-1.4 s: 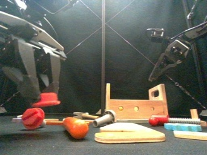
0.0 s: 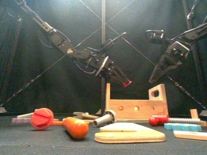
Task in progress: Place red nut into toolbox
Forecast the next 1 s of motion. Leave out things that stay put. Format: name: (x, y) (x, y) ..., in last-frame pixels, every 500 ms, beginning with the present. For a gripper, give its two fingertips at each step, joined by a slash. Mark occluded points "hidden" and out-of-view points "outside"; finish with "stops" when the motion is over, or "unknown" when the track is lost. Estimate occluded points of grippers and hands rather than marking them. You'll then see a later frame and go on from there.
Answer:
red nut: (127, 84) (121, 107) hidden
left gripper: (125, 85)/(129, 82) (121, 90)/(128, 86) (121, 90)/(128, 86)

